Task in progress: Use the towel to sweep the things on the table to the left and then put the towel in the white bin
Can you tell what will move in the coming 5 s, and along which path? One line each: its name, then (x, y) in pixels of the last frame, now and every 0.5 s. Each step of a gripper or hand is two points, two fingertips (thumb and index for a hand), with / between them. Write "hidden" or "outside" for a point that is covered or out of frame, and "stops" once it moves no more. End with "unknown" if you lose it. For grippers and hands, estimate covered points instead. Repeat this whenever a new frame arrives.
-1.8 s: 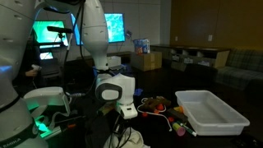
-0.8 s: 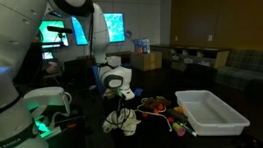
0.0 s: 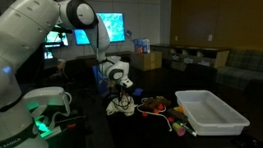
white towel: (121, 106) (120, 99) (120, 97) (118, 95) (128, 103) (139, 113) (159, 132) (174, 137) (189, 141) (203, 144) (201, 140)
operator's hand: (62, 62)/(65, 65) (63, 59)/(66, 61) (55, 53)/(58, 55) (42, 48)/(45, 51) (35, 51)/(39, 54) (30, 55)/(34, 58) (37, 64)/(40, 66) (43, 67)/(47, 70) (50, 71)/(53, 73) (56, 74)/(59, 76) (53, 73)/(57, 75)
gripper: (119, 101)/(119, 100) (119, 93)/(119, 92) (120, 89)/(120, 88) (117, 86)/(117, 85) (123, 89)/(123, 88) (139, 100)/(140, 99) (159, 119)/(159, 117) (180, 133)/(181, 131) (206, 144)/(206, 142) (208, 141)/(208, 139) (199, 130)/(199, 128)

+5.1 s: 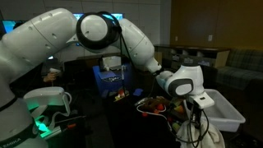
white towel: (200, 139) (197, 137) (182, 129) (162, 119) (150, 110) (138, 101) (130, 93) (133, 85) (143, 88) (155, 114) (151, 128)
white rope: (154, 112) (154, 112) (150, 112) (139, 108) (134, 108) (130, 107) (127, 106) stops
brown plush toy: (157, 103) (157, 103) (155, 103) (151, 101) (148, 99) (145, 96) (143, 95) stops
yellow tub with pink lid: (177, 128) (176, 127) (166, 123) (146, 115) (143, 113) (140, 111) stops
red toy fruit: (160, 107) (160, 107) (160, 107) hidden hidden hidden (145, 97) (145, 97) hidden (145, 97) (145, 97)
small red toy: (145, 115) (145, 115) (144, 115) (143, 114) (136, 112) (129, 111) (125, 109) stops
small orange-red cap: (170, 119) (168, 118) hidden hidden hidden hidden (171, 109) (171, 109) (171, 109) hidden (171, 109)
dark grey block: (178, 115) (176, 114) (171, 110) (163, 102) (162, 101) (160, 100) (159, 99) (159, 99) (159, 99) hidden (159, 99)
operator's hand: (53, 73)/(56, 75) (48, 68)/(52, 70) (52, 63)/(55, 65) (58, 61)/(61, 63) (59, 57)/(62, 60) (60, 54)/(63, 56) (57, 49)/(61, 51) (44, 42)/(47, 44) (34, 48)/(37, 51) (36, 56)/(39, 59) (44, 62)/(47, 64)
gripper: (198, 128)/(198, 127) (195, 127)/(196, 126) (177, 119)/(177, 118) (156, 107)/(156, 106) (143, 98)/(143, 97) (132, 90)/(132, 90) (127, 85)/(127, 84) (132, 75)/(132, 74) (143, 77)/(143, 76) (154, 98)/(154, 97) (152, 119)/(153, 118)

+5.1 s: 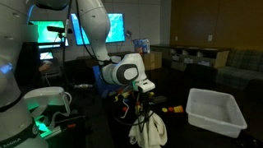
white towel: (149, 131) (134, 125) (129, 117) (124, 109) (124, 102) (124, 95) (124, 88) (139, 91) (155, 94) (162, 102) (167, 110)
white rope: (127, 105) (126, 104) hidden hidden hidden hidden (122, 96) stops
yellow tub with pink lid: (138, 110) (138, 109) (137, 107) (136, 104) stops
small red toy: (125, 109) (125, 109) hidden hidden hidden hidden hidden hidden (119, 96) stops
operator's hand: (47, 63)/(50, 66) (51, 64)/(54, 66) (57, 64)/(60, 66) (63, 63)/(66, 65) (60, 58)/(64, 60) (58, 52)/(61, 54) (55, 46)/(58, 49) (53, 48)/(56, 50) (50, 50)/(54, 52) (55, 55)/(58, 58) (61, 61)/(64, 64)
gripper: (148, 120)/(148, 118) (131, 114)/(131, 113) (125, 107)/(125, 106) (124, 99)/(124, 99) (123, 94)/(122, 94) (121, 85)/(121, 84) (125, 79)/(125, 78) (137, 75)/(136, 74) (155, 79)/(154, 78) (165, 93)/(165, 92) (166, 102)/(166, 101)

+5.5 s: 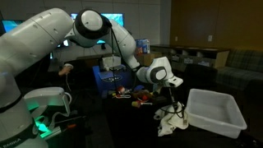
white towel: (172, 118) (173, 117) (174, 116) (172, 114) (162, 105) (153, 98) (150, 94) (152, 89) (164, 83) (175, 87) (175, 102)
white rope: (122, 96) (122, 96) (122, 96) (122, 96) (121, 96) (117, 96) stops
brown plush toy: (143, 95) (143, 95) (143, 95) (142, 95) (140, 94) (133, 92) stops
green and white marker: (146, 104) (146, 104) (146, 104) (146, 104) (145, 103) (142, 101) stops
red toy fruit: (145, 97) (145, 97) (145, 97) (145, 97) (142, 97) (133, 95) stops
dark grey block: (159, 99) (159, 99) (159, 99) (159, 99) hidden hidden hidden hidden (142, 90) stops
operator's hand: (67, 67)/(70, 69) (69, 67)/(72, 69) (71, 66)/(74, 69) (73, 65)/(76, 68) (74, 63)/(77, 65) (78, 60)/(80, 63) (77, 58)/(80, 60) (72, 54)/(74, 56) (58, 48)/(61, 51) (49, 48)/(52, 50) (55, 57)/(58, 60)
gripper: (177, 109)/(177, 108) (185, 111)/(184, 110) (182, 107)/(182, 106) (174, 102)/(174, 101) (158, 97)/(158, 96) (148, 90)/(148, 89) (147, 85)/(146, 84) (152, 79)/(151, 79) (166, 71)/(165, 70) (176, 73)/(176, 72) (178, 89)/(178, 88)

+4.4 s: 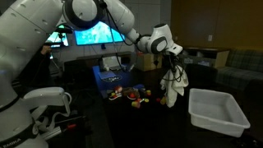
white towel: (175, 84) (176, 99) (174, 116) (171, 120) (170, 117) (165, 110) (160, 104) (154, 97) (148, 89) (147, 82) (152, 77)
yellow tub with orange lid: (163, 100) (163, 100) (163, 100) (162, 99) (162, 99) hidden hidden hidden hidden hidden (150, 93)
small orange-red cap: (158, 100) (158, 100) (158, 100) (158, 100) (158, 100) hidden hidden hidden hidden hidden (146, 94)
operator's hand: (48, 46)/(51, 48) (53, 56)/(57, 58) (60, 62)/(64, 65) (65, 64)/(69, 66) (70, 64)/(73, 66) (75, 62)/(78, 65) (80, 61)/(83, 63) (83, 59)/(85, 61) (84, 56)/(86, 58) (82, 51)/(85, 53) (72, 46)/(75, 48)
gripper: (175, 71)/(175, 70) (178, 85)/(178, 84) (174, 103)/(174, 102) (172, 109)/(173, 108) (172, 106)/(172, 105) (168, 101)/(168, 101) (161, 96)/(161, 95) (153, 86)/(153, 86) (146, 80)/(146, 79) (146, 72)/(146, 71) (153, 66)/(153, 65)

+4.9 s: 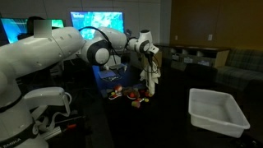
white towel: (151, 77) (161, 80) (164, 85) (161, 98) (156, 114) (152, 131) (144, 124) (139, 115) (138, 103) (135, 95) (134, 87)
brown plush toy: (131, 92) (131, 92) (131, 92) (131, 92) (131, 92) (131, 92) (131, 92) (131, 92) (130, 92) (128, 90) (126, 89)
operator's hand: (74, 46)/(76, 49) (60, 45)/(63, 47) (47, 46)/(50, 49) (44, 51)/(47, 54) (44, 57)/(48, 60) (45, 63)/(48, 66) (56, 62)/(59, 65) (65, 61)/(68, 63) (71, 60)/(74, 62) (74, 57)/(76, 59) (73, 50)/(75, 52)
gripper: (152, 66)/(151, 65) (162, 68)/(161, 67) (167, 72)/(166, 71) (164, 79)/(163, 78) (162, 98)/(161, 97) (152, 119)/(152, 117) (142, 115)/(143, 115) (139, 103)/(139, 102) (138, 94)/(139, 93) (134, 87)/(135, 86) (132, 79)/(133, 78)

